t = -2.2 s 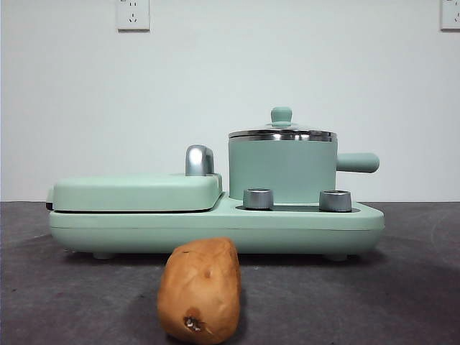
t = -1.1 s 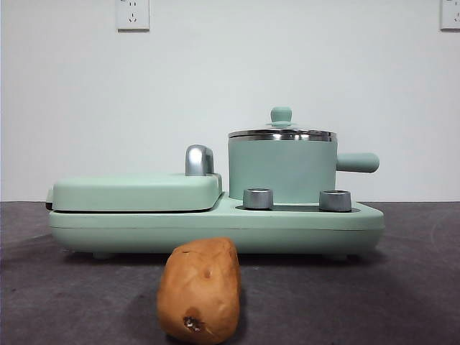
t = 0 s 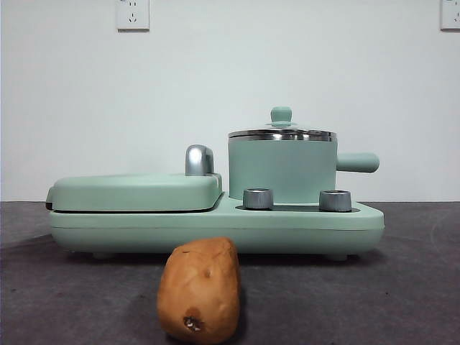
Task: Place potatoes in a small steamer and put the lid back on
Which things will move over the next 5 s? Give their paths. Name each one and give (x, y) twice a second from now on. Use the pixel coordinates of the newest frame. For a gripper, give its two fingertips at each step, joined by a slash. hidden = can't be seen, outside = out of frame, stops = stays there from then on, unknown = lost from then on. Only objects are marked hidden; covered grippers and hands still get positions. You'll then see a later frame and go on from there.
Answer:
glass lid with green knob: (282, 127) (282, 127) (282, 127) (282, 127) (282, 127) (282, 127) (282, 127) (282, 126) (275, 90) hidden hidden
left gripper: outside outside outside (206, 25)/(255, 15) (245, 79)/(292, 62) (261, 114)/(307, 103) (265, 124)/(304, 116) (270, 120)/(296, 117) (263, 81)/(286, 77) outside outside

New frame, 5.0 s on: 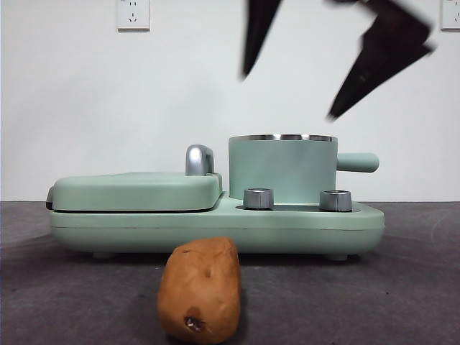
orange-brown potato: (199, 290) (199, 290) (199, 290) (202, 289) (218, 262) (240, 151) (275, 78) (290, 127) (291, 144) hidden hidden
glass lid with green knob: hidden hidden (156, 0) (133, 0) (102, 9) (71, 39) (64, 43) (67, 40) (71, 37) (83, 40) (107, 47)
left gripper: outside outside outside outside outside (51, 12)/(83, 7) (38, 21)/(73, 16) (43, 19)/(77, 14) (50, 17)/(84, 12) (67, 20)/(101, 15) (94, 28)/(127, 23)
right gripper: (243, 78)/(330, 119) (166, 190)/(271, 210) (149, 256)/(259, 265) (150, 296)/(252, 298) (176, 283)/(250, 267) (207, 169)/(268, 156) (254, 86)/(296, 83) (273, 136)/(308, 132) (272, 151)/(309, 148) (266, 113)/(317, 118) (296, 36)/(351, 48)

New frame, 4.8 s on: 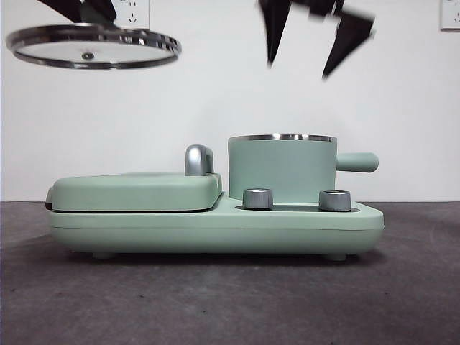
glass lid with green knob: (93, 43) (123, 53) (148, 77) (172, 70) (229, 75) (265, 92) (279, 111) (280, 119) (282, 125) stops
left gripper: (80, 23)/(115, 18) (110, 34)/(143, 29) (136, 61)/(167, 55) (159, 55)/(189, 50) (216, 63)/(240, 57) (253, 83)/(275, 78) (268, 102)/(289, 99) (269, 111)/(291, 108) (271, 119)/(293, 116) (269, 123)/(302, 120) (227, 48)/(277, 30)
right gripper: (270, 65)/(323, 78) (327, 0)/(384, 11) outside outside outside outside outside outside outside outside outside

